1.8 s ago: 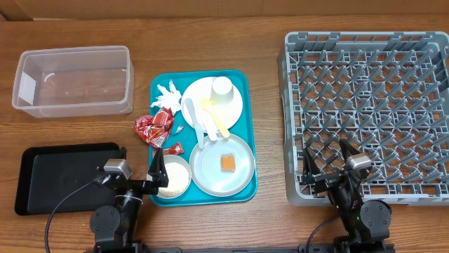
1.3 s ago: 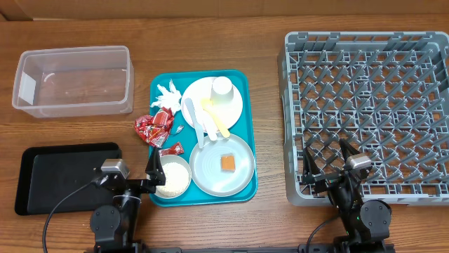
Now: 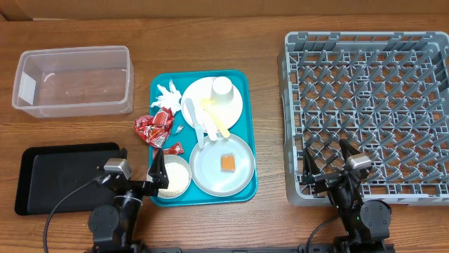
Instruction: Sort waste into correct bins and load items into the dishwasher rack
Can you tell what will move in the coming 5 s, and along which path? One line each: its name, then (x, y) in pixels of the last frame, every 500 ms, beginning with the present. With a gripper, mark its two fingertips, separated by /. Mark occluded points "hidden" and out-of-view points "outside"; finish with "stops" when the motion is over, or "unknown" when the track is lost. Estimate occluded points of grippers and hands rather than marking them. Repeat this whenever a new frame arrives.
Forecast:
small grey bowl: (169, 176) (169, 176) (169, 176) (169, 176) (169, 176) (169, 178) (169, 178) (169, 171) (170, 162) (170, 162) (168, 140)
white rice: (172, 179) (172, 179) (172, 179) (172, 179) (172, 179) (172, 180) (172, 181) (172, 174) (173, 164) (173, 164) (171, 142)
small red packet: (169, 150) (169, 150) (169, 150) (169, 150) (169, 150) (169, 150) (169, 150) (169, 148) (168, 142) (167, 139) (166, 138)
robot's left gripper: (126, 150)/(159, 150) (114, 152)/(151, 149) (124, 154)/(160, 146) (140, 164)/(171, 155) (142, 163)/(165, 158) (151, 169)/(165, 166) (154, 169)/(161, 167) (148, 168)/(159, 165) (152, 166)/(153, 166) (152, 167)/(152, 167) (147, 149)/(147, 149)

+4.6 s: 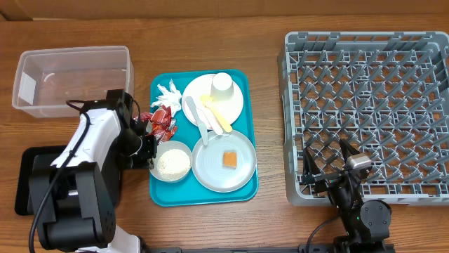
small grey bowl: (170, 162) (167, 134) (150, 120) (111, 126) (66, 114) (75, 118) (74, 123) (74, 134) (72, 155) (69, 165) (61, 170)
white rice: (173, 164) (170, 136) (152, 122) (113, 127) (68, 115) (79, 121) (77, 124) (77, 137) (75, 159) (71, 170) (61, 176)
robot's left gripper: (152, 167)/(152, 167) (146, 142)/(146, 142) (141, 115)/(141, 115) (94, 134)/(94, 134) (44, 129)/(44, 129) (53, 130)/(53, 130) (48, 132)/(48, 132) (57, 152)/(57, 152) (48, 172)/(48, 172) (41, 179)/(42, 179) (37, 183)/(37, 183)

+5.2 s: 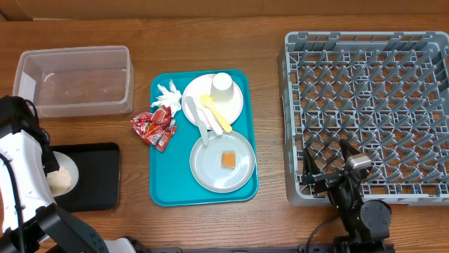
small grey bowl: (56, 174) (34, 175) (14, 182) (13, 183) (16, 174) (17, 170) (16, 176) (17, 173) (17, 169) (20, 172) (20, 172)
white rice: (56, 180) hidden hidden (49, 183) (52, 181) (57, 179) (65, 181) (70, 181) stops
robot's left gripper: (26, 184)/(26, 183) (2, 182)/(2, 182) outside outside (2, 159)/(2, 159) outside (3, 158)/(4, 158) (7, 158)/(7, 158) (8, 157)/(8, 158) (12, 158)/(12, 158) (14, 158)/(14, 158)

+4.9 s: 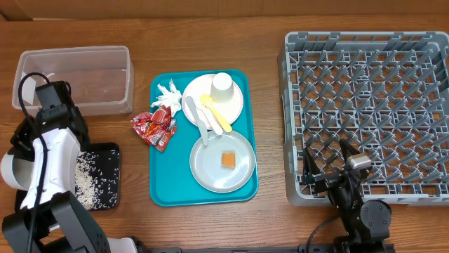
small grey bowl: (20, 172) (22, 171) (23, 169) (22, 166) (28, 168) (34, 170) (28, 163) (11, 145) (11, 155) (22, 156) (27, 157)
robot's left gripper: (11, 155)/(11, 155) (14, 152)/(14, 152) (12, 150)/(12, 150) (16, 152)/(16, 152) (17, 146)/(19, 149) (24, 152)/(25, 152) (23, 149)/(23, 149) outside outside (11, 138)/(11, 138) (15, 138)/(15, 139)

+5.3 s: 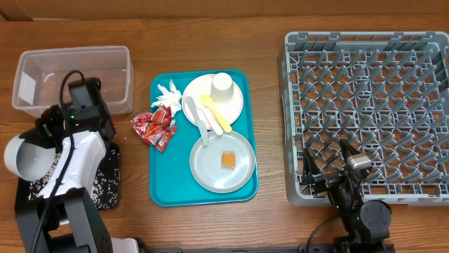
small grey bowl: (29, 157) (31, 142) (24, 122) (6, 140) (18, 135) (30, 132) (40, 128) (68, 121) (100, 114) (142, 129) (162, 148)
robot's left gripper: (21, 137)/(21, 137) (21, 125)/(21, 125) (13, 114)/(14, 114) outside outside (16, 131)/(16, 131) (18, 134)/(18, 134) (34, 132)/(35, 132) (76, 123)/(77, 123) (128, 139)/(128, 139) (147, 156)/(147, 155)

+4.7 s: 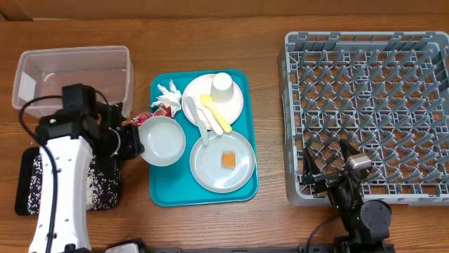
small grey bowl: (161, 141) (163, 153) (165, 166) (170, 176) stops
robot's left gripper: (142, 149)/(142, 149) (148, 164)/(148, 164) (143, 173)/(143, 173) (149, 187)/(154, 185) (143, 188)/(156, 183) (130, 169)/(152, 160) (108, 178)/(148, 164) (90, 168)/(129, 147) (91, 151)/(127, 129) (83, 144)/(121, 123) (42, 168)/(71, 133)
robot's right gripper: (305, 149)/(340, 140) (305, 149)/(340, 140) (305, 149)/(340, 140) (305, 149)/(340, 140) (305, 149)/(340, 140) (305, 149)/(340, 140) (305, 148)/(339, 138) (295, 174)/(315, 144) (295, 176)/(311, 147) (296, 137)/(318, 112) (231, 130)/(255, 109)

